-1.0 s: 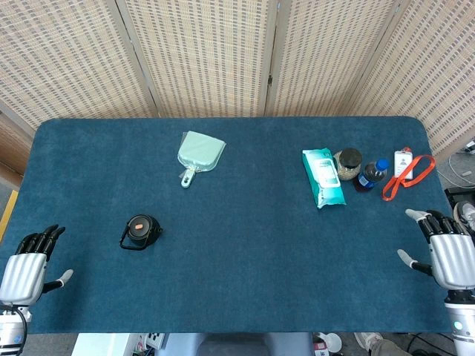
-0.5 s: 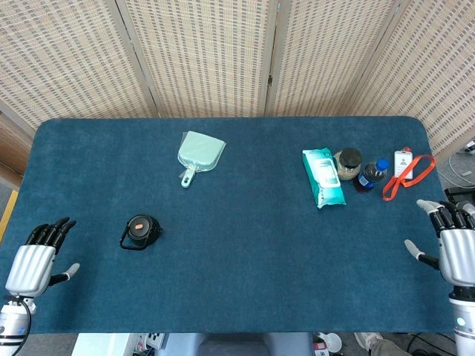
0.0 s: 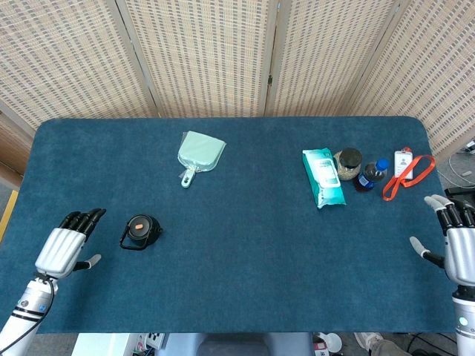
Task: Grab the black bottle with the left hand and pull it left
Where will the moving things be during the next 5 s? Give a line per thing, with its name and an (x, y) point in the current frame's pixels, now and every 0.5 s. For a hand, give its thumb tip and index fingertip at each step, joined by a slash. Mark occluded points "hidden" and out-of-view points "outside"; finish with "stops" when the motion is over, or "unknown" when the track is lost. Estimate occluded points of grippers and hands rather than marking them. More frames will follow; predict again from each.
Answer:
left robot hand: (99, 256)/(105, 211) (117, 258)/(128, 214) (142, 257)/(156, 213) (150, 250)/(161, 206) (140, 244)/(146, 201) (133, 251)/(139, 214) (127, 254)/(134, 225) (125, 254)/(131, 231) (124, 254)/(129, 234) (125, 255)/(129, 235) (127, 259)/(129, 236)
right robot hand: (411, 237)/(425, 198) (413, 240)/(427, 200) (417, 241)/(433, 201) (422, 242)/(438, 204) (420, 242)/(436, 203) (421, 238)/(436, 198) stops

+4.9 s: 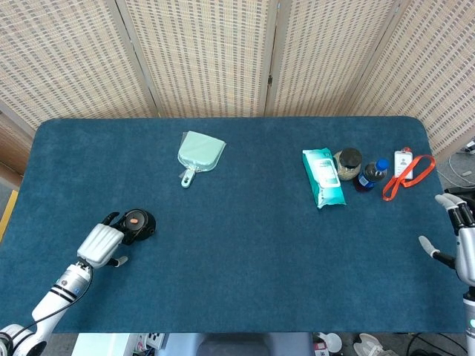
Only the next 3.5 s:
black kettle-shaped bottle: (137, 226) (137, 227) (137, 229) (138, 232) (134, 239) (128, 241) (115, 239) (112, 238)
left robot hand: (127, 258)/(129, 236) (128, 261)/(130, 239) (130, 263)/(132, 241) (136, 260)/(133, 238) (147, 254)/(133, 234) (138, 239)/(117, 234) (124, 229)/(103, 232) (118, 229)/(100, 233)

